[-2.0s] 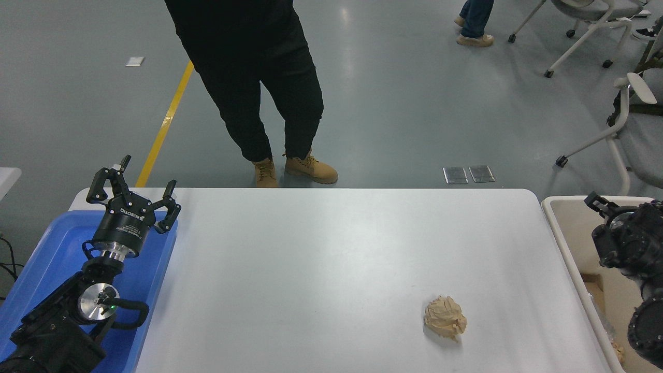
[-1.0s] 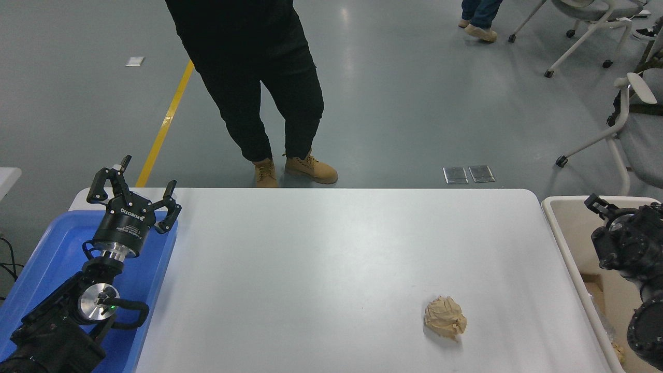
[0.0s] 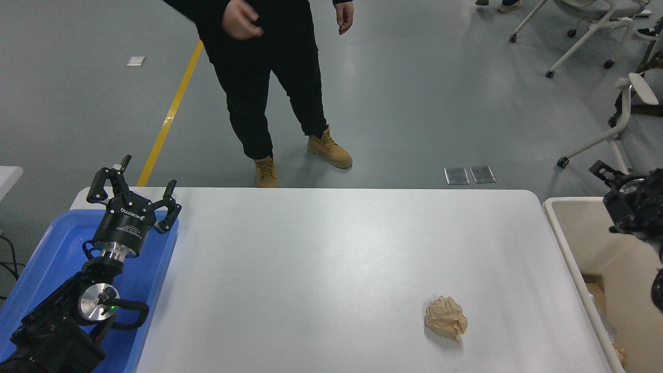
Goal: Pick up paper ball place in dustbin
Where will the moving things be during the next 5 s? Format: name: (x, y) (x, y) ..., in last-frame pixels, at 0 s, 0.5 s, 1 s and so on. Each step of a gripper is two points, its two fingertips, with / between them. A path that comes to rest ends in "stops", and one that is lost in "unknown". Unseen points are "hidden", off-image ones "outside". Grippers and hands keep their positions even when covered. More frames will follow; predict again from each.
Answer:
crumpled brown paper ball: (445, 317) (445, 317) (445, 317) (445, 317) (445, 317) (445, 317) (445, 317) (445, 317) (447, 318) (454, 324) (456, 306)
robot's right gripper: (611, 171)/(650, 199) (600, 120)/(644, 147) (522, 111)/(573, 132) (488, 152)/(547, 165) (485, 173)/(543, 187) (484, 234)/(541, 246) (453, 281)/(501, 293) (432, 299)/(476, 312) (433, 307)/(471, 319) (451, 319)/(451, 319) (453, 297)/(453, 297)

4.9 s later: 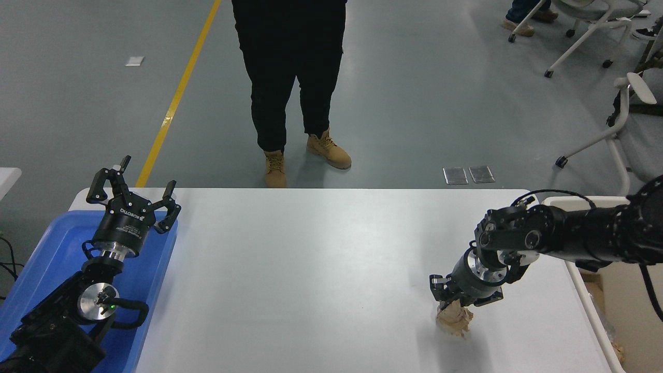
crumpled brown paper ball: (454, 318) (464, 258) (490, 160) (523, 132) (609, 127) (641, 225) (661, 293) (660, 304) hidden hidden hidden
robot's right gripper: (451, 307)/(451, 307) (466, 221)/(466, 221) (488, 143)/(488, 143) (514, 114)/(514, 114) (643, 105)/(643, 105) outside outside outside (661, 238)/outside (644, 141)/outside (589, 103)/(630, 130)

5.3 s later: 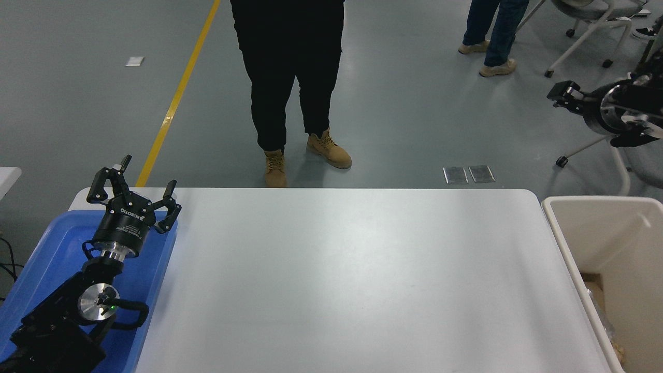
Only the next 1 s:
robot's right gripper: (559, 103)/(602, 129) (516, 143)/(567, 163) (480, 174)/(540, 186)

